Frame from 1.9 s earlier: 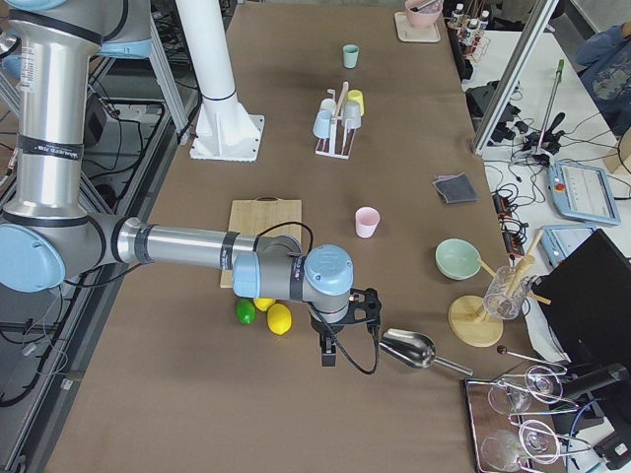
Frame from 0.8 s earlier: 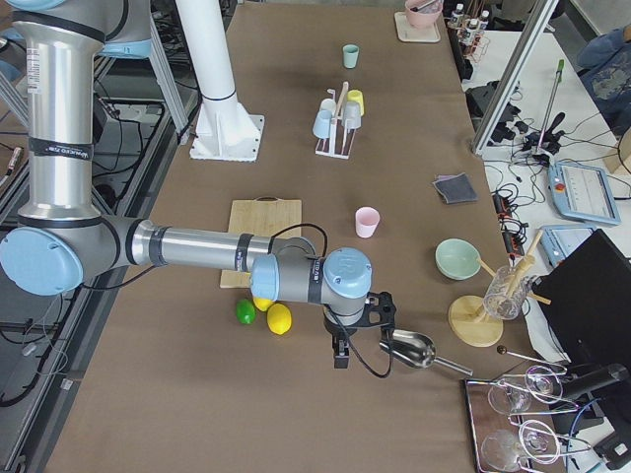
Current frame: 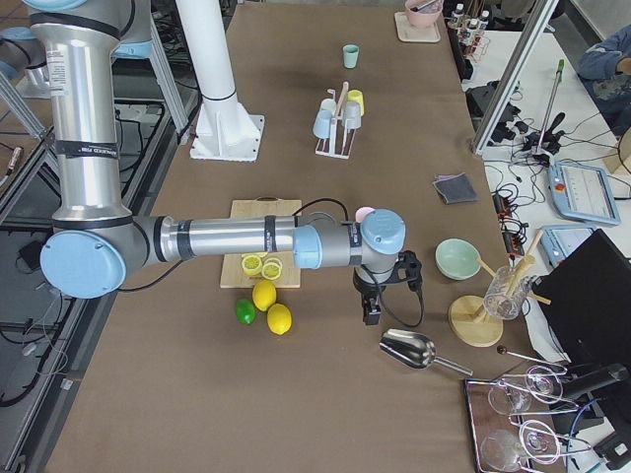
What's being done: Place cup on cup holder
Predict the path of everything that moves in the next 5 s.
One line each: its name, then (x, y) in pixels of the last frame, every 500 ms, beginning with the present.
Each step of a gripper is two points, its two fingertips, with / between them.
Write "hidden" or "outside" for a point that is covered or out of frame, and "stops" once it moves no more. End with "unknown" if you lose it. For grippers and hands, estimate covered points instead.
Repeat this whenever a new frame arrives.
robot's left gripper: outside/(349, 2) outside/(349, 2) outside/(354, 3) (366, 6)/(366, 15) (380, 14)/(379, 24) (383, 29)/(380, 39) (377, 40)/(375, 49) (370, 49)/(368, 58) (365, 54)/(364, 63) (362, 55)/(360, 64) (357, 58)/(354, 67)
robot's right gripper: (362, 285)/(368, 318) (376, 243)/(387, 269) (378, 212)/(394, 231) (379, 186)/(401, 200) (371, 178)/(397, 185) (367, 188)/(392, 192) (361, 195)/(386, 198) (353, 200)/(379, 203) (347, 208)/(372, 209) (347, 211)/(372, 212) (349, 214)/(374, 214)

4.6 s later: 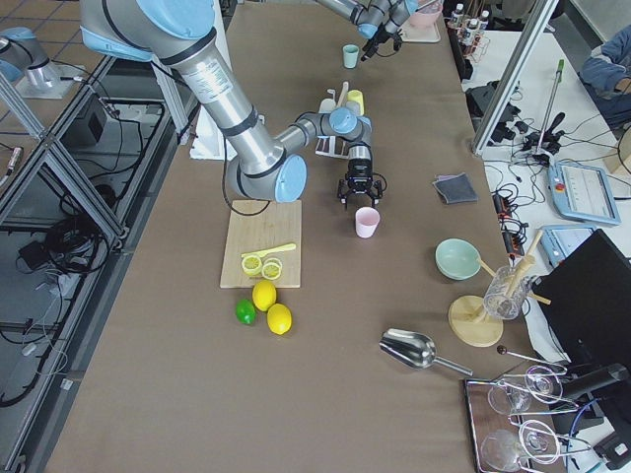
pink cup: (367, 223) (367, 223) (367, 223) (367, 223) (367, 223) (367, 223) (369, 223) (374, 224) (379, 224) (382, 224) (384, 223)
mint green cup: (350, 56) (350, 56) (350, 56) (350, 56) (350, 56) (349, 56) (349, 51) (349, 39) (349, 27) (359, 26) (373, 30)
robot's left gripper: (361, 56)/(359, 64) (356, 59)/(354, 67) (354, 61)/(351, 69) (351, 62)/(348, 70) (350, 60)/(346, 68) (350, 60)/(346, 68) (349, 61)/(346, 66) (349, 48)/(346, 54) (350, 33)/(345, 38) (356, 29)/(350, 35) (376, 33)/(370, 40)
robot's right gripper: (347, 211)/(372, 212) (349, 214)/(375, 215) (351, 218)/(377, 218) (351, 222)/(377, 223) (352, 226)/(378, 226) (354, 229)/(379, 229) (358, 230)/(378, 230) (365, 230)/(385, 230) (368, 234)/(390, 236) (370, 226)/(391, 233) (375, 224)/(395, 232)

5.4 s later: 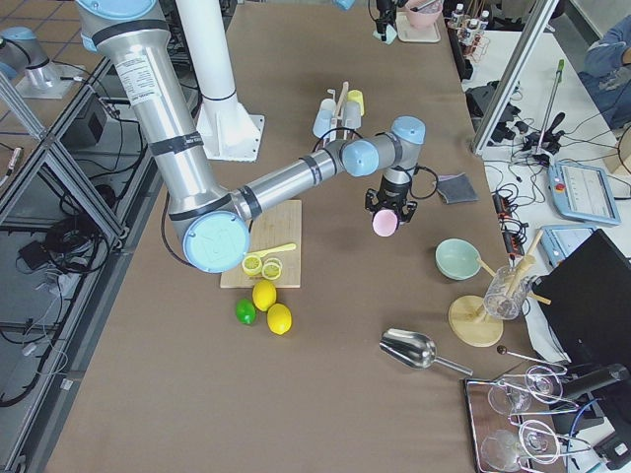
pink cup: (385, 222) (385, 217) (385, 212) (385, 205) (383, 189) (381, 172) (378, 152) (374, 130) (372, 113) (372, 99) (365, 93)
mint green cup: (385, 33) (375, 38) (365, 44) (354, 49) (339, 54) (324, 58) (326, 65) (329, 70) (331, 73) stops
robot's left gripper: (390, 38)/(384, 45) (396, 44)/(389, 50) (382, 48)/(373, 52) (361, 50)/(352, 53) (337, 52)/(328, 56) (334, 60)/(325, 65) (336, 61)/(328, 66) (338, 68)/(330, 74) (341, 72)/(333, 79) stops
robot's right gripper: (374, 221)/(395, 227) (373, 219)/(393, 223) (374, 211)/(395, 214) (375, 204)/(396, 205) (368, 191)/(388, 191) (370, 170)/(390, 168) (371, 155)/(390, 153) (364, 133)/(383, 134) (363, 109)/(381, 115) (365, 99)/(381, 106) (358, 91)/(375, 98)

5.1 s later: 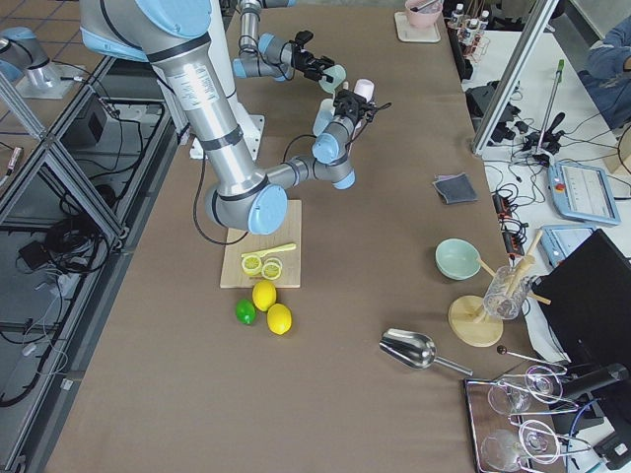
pink cup: (363, 92) (355, 94) (354, 98) (353, 102) (353, 102) (354, 103) (351, 114) (349, 125) stops
mint green cup: (332, 78) (333, 79) (335, 79) (336, 80) (336, 82) (335, 85) (333, 90) (330, 95) stops
robot's left gripper: (341, 76)/(333, 83) (342, 76)/(335, 83) (345, 74)/(338, 82) (345, 77)/(338, 84) (344, 80)/(337, 88) (343, 83)/(336, 91) (343, 82)/(334, 92) (343, 81)/(333, 92) (358, 64)/(348, 75) (392, 39)/(381, 52) (423, 26)/(415, 43)
robot's right gripper: (354, 91)/(371, 98) (345, 94)/(362, 100) (345, 100)/(361, 105) (346, 102)/(362, 107) (347, 104)/(363, 108) (347, 104)/(363, 108) (345, 104)/(366, 110) (344, 103)/(366, 110) (354, 102)/(376, 108) (370, 110)/(393, 116) (387, 137)/(408, 149)

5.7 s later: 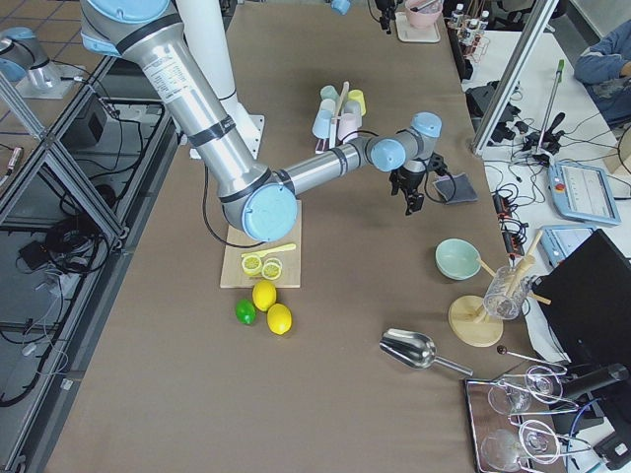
robot's left gripper: (393, 24)/(388, 37) (372, 9)/(373, 20) outside/(355, 6) outside/(345, 3) outside stops
robot's right gripper: (394, 196)/(408, 214) (400, 235)/(407, 257) (369, 288)/(370, 319) (338, 312)/(336, 348) stops

